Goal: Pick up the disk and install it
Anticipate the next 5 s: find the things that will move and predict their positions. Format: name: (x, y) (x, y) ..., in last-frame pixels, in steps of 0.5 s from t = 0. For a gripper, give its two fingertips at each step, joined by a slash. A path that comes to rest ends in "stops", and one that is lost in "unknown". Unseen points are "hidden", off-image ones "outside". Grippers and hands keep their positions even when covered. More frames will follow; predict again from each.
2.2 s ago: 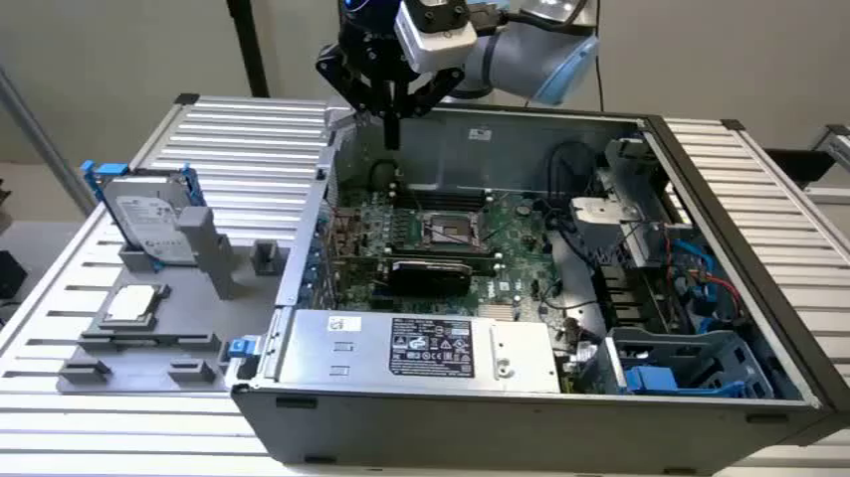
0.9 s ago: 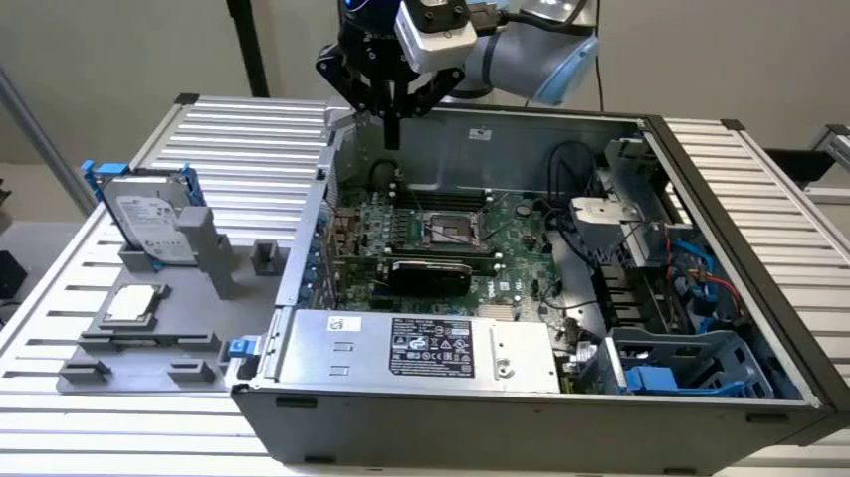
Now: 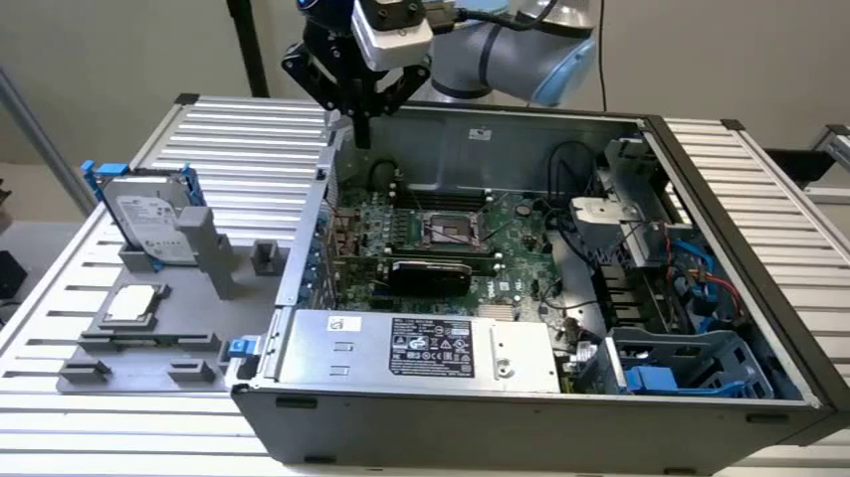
gripper: (397, 150)/(397, 150) (373, 149)/(373, 149) (349, 147)/(349, 147) (325, 145)/(325, 145) (300, 144)/(300, 144) (276, 141)/(276, 141) (252, 139)/(252, 139) (227, 137)/(227, 137) (202, 136)/(202, 136) (177, 136)/(177, 136) (151, 135)/(151, 135)

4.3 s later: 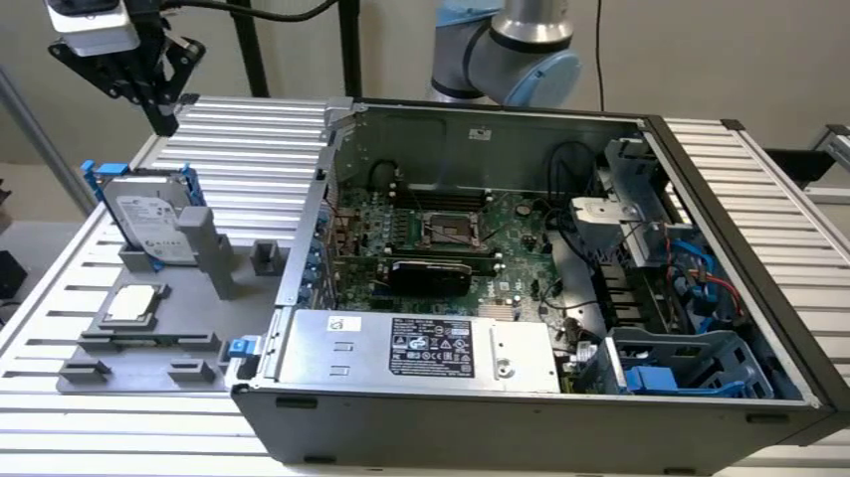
gripper: (187, 136)/(187, 136) (161, 136)/(161, 136) (137, 135)/(137, 135) (113, 135)/(113, 135) (96, 136)/(96, 136) stops

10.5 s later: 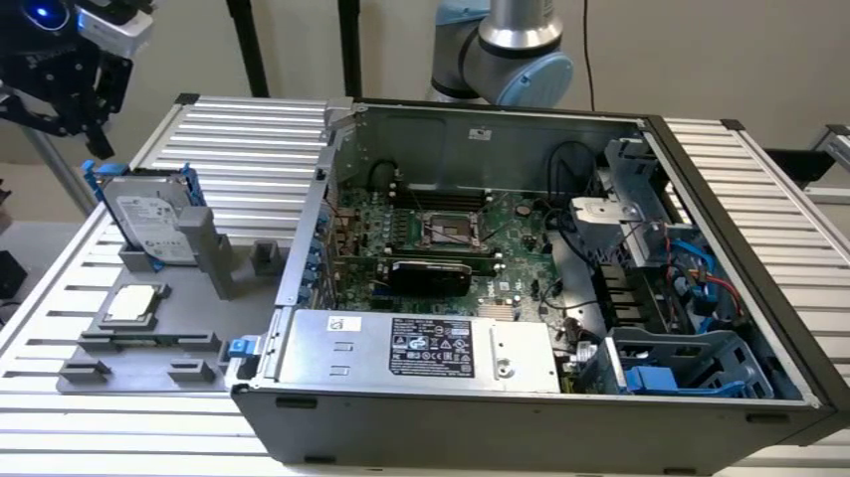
gripper: (103, 159)/(103, 159) (103, 160)/(103, 160) (103, 161)/(103, 161) (103, 161)/(103, 161) (103, 162)/(103, 162) (104, 163)/(104, 163) (105, 164)/(105, 164) (107, 163)/(107, 163) (116, 125)/(88, 181) (116, 128)/(88, 184) (118, 133)/(91, 189)

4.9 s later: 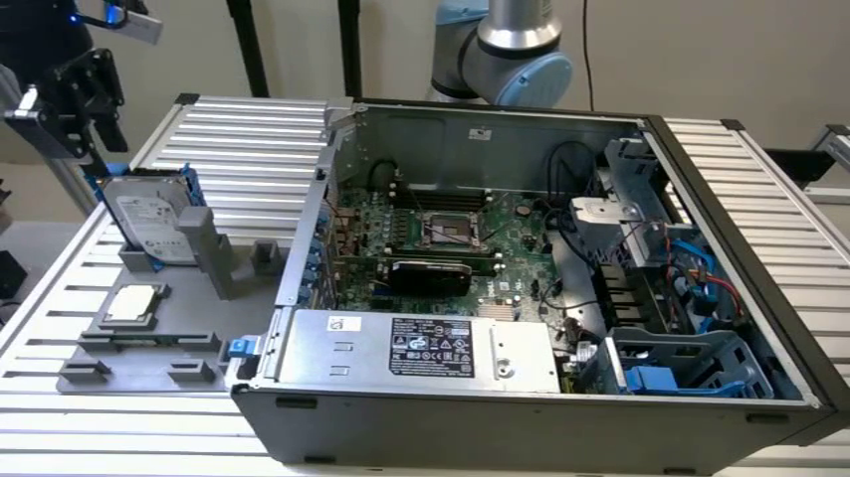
gripper: (117, 132)/(90, 188) (120, 139)/(94, 195) (123, 146)/(98, 202) (126, 153)/(101, 209) (128, 159)/(104, 215) (133, 166)/(109, 221) stops

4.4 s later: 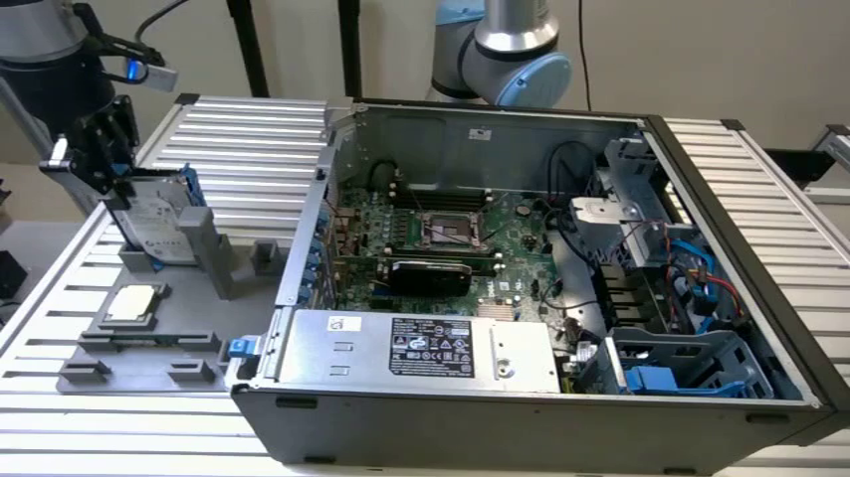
gripper: (132, 169)/(109, 225) (132, 169)/(109, 225) (133, 171)/(110, 227) (126, 206)/(126, 206) stops

